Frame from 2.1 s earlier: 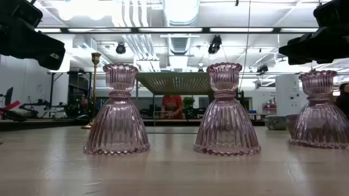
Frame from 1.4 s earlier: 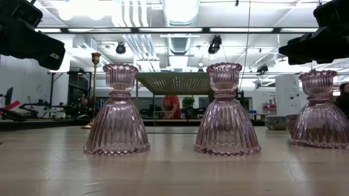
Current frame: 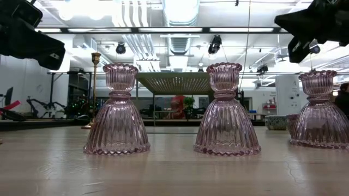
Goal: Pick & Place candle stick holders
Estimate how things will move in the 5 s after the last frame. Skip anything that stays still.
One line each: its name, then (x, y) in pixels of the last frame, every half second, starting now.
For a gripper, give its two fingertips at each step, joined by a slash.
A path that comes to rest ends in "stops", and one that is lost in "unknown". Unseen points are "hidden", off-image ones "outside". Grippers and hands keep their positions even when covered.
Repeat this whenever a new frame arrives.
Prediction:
patterned ceramic candle holder: (276, 122) (276, 122) (276, 122) (276, 122) (276, 122) (276, 122) (276, 122) (276, 122) (276, 122) (269, 122) (261, 122)
robot's right gripper: (274, 20)/(274, 20) (270, 30)/(270, 30) (271, 52)/(276, 60) (269, 87)/(283, 88) (265, 101)/(277, 101) (269, 113)/(278, 111) (275, 121)/(282, 117) (276, 123)/(281, 120) (277, 123)/(281, 121) (278, 118)/(281, 116) (261, 90)/(267, 90)

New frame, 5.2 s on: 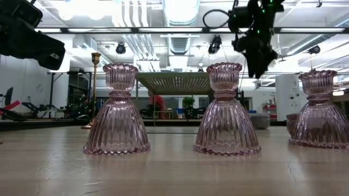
patterned ceramic candle holder: (258, 121) (257, 121) (255, 121) (255, 121) (255, 121) (251, 121) (247, 121) (244, 121) hidden (242, 121) hidden
robot's right gripper: (250, 77)/(256, 78) (253, 84)/(259, 85) (256, 107)/(264, 105) (255, 123)/(261, 120) (254, 126)/(259, 122) (253, 124)/(258, 122) (251, 123)/(256, 121) (243, 121)/(250, 120) (238, 120)/(246, 119) (240, 125)/(246, 123) (240, 125)/(246, 124)

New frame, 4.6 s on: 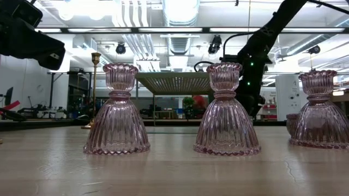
patterned ceramic candle holder: (242, 121) hidden hidden hidden hidden hidden (243, 112) (240, 86) hidden hidden hidden
robot's right gripper: (240, 126)/(246, 124) (240, 125)/(246, 124) (233, 121)/(240, 119) (228, 119)/(236, 118) (230, 121)/(237, 120) (232, 121)/(238, 120) (239, 113)/(244, 113) (237, 85)/(244, 87) (214, 67)/(223, 71) (200, 76)/(209, 78) (198, 78)/(207, 81)

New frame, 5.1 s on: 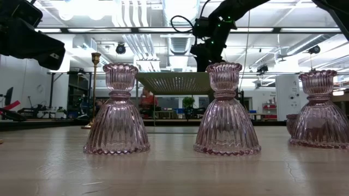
robot's right gripper: (198, 79)/(206, 82) (196, 80)/(204, 83) (196, 79)/(206, 81) (196, 70)/(205, 73) (207, 47)/(213, 53) (246, 24)/(245, 38) (324, 49)/(312, 64) outside outside outside outside

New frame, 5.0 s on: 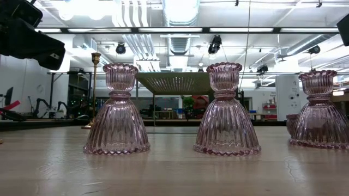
round grey ceramic candle holder: hidden hidden hidden hidden hidden hidden (313, 44) (282, 51) (242, 60) (210, 69) (207, 76)
robot's right gripper: outside outside outside outside outside outside (339, 32)/(319, 59) (255, 40)/(257, 56) (219, 51)/(223, 61) (203, 68)/(209, 74) (203, 74)/(209, 79)

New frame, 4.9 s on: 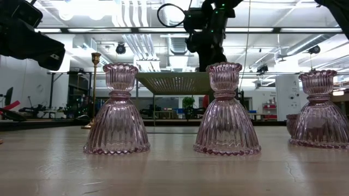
small pink candle holder cup: (302, 126) (302, 126) (302, 126) (302, 126) (302, 126) (302, 126) (302, 126) (303, 126) (307, 126) (308, 123) (292, 95)
robot's right gripper: (202, 74)/(209, 79) (203, 75)/(209, 80) (207, 72)/(213, 78) (226, 53)/(229, 62) (274, 61)/(270, 70) (307, 90)/(291, 96) (313, 108)/(292, 110) (324, 125)/(300, 124) (325, 130)/(303, 128) (325, 132)/(305, 130) (312, 101)/(294, 105)

